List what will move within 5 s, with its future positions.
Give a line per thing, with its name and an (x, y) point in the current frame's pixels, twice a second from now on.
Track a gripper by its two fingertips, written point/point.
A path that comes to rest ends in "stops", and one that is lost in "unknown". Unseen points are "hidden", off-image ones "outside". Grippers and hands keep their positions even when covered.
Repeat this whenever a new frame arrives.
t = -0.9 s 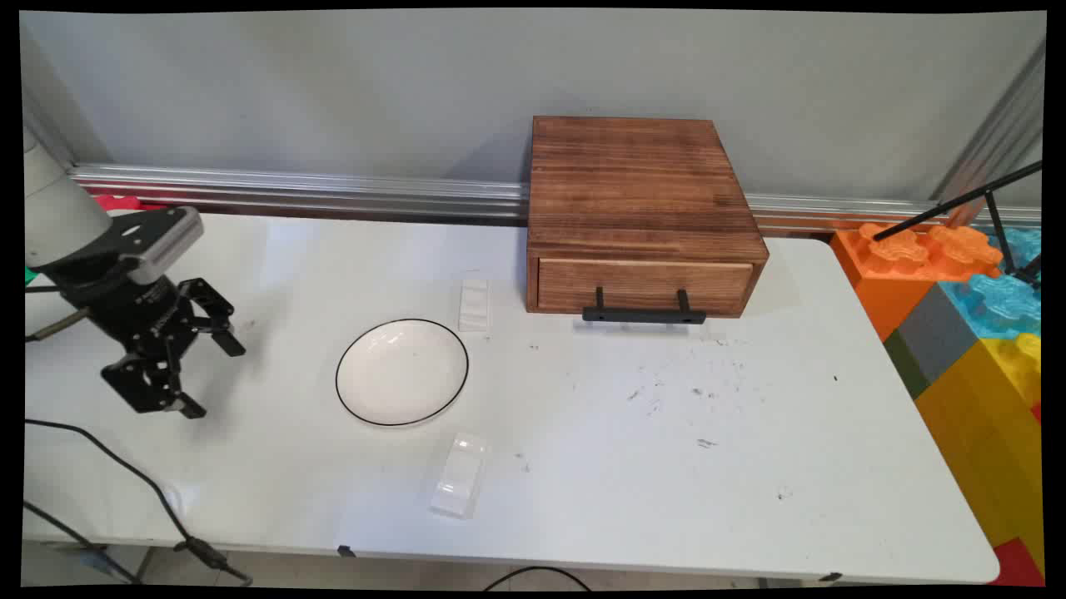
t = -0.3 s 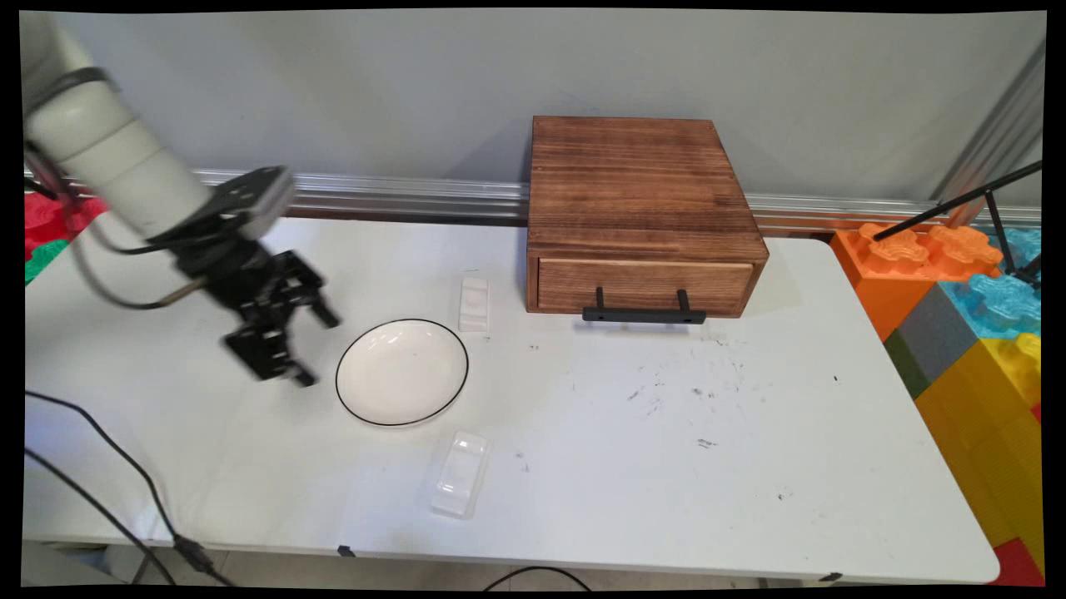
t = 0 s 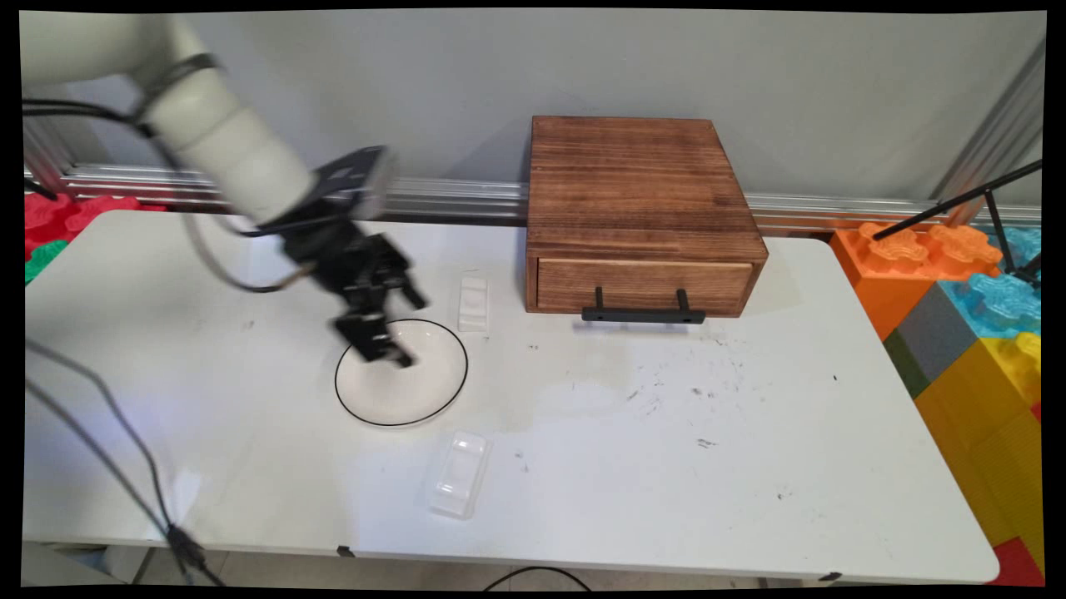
wooden drawer with black handle: (635, 221) (635, 221) (635, 221) (635, 221) (635, 221) (635, 221) (635, 221) (637, 237) (640, 260) (643, 282) (646, 302)
black robot gripper: (408, 363)/(421, 304) (544, 345)/(543, 291) (603, 343)/(596, 289) (624, 349)/(615, 294) (645, 355)/(634, 299) (646, 364)/(634, 307) (647, 377)/(636, 316) (654, 401)/(641, 336) (660, 437)/(646, 367) (665, 475)/(650, 398) (671, 509)/(655, 427)

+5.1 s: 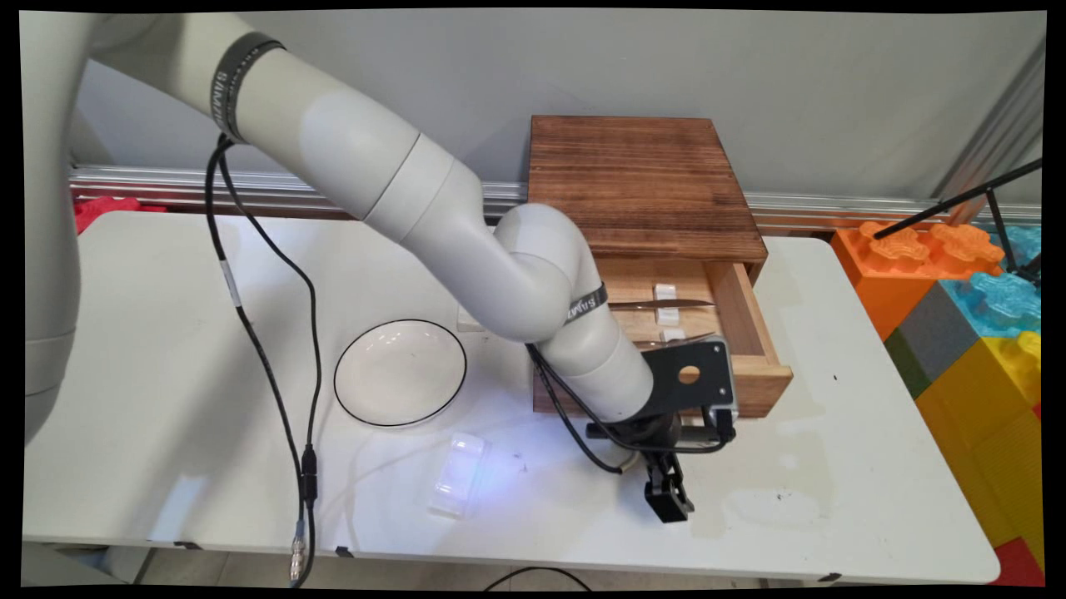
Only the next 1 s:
wooden drawer with black handle: (646, 308) (650, 322) (651, 333)
black robot gripper: (673, 517)/(656, 434) (680, 540)/(662, 454) (688, 557)/(668, 469)

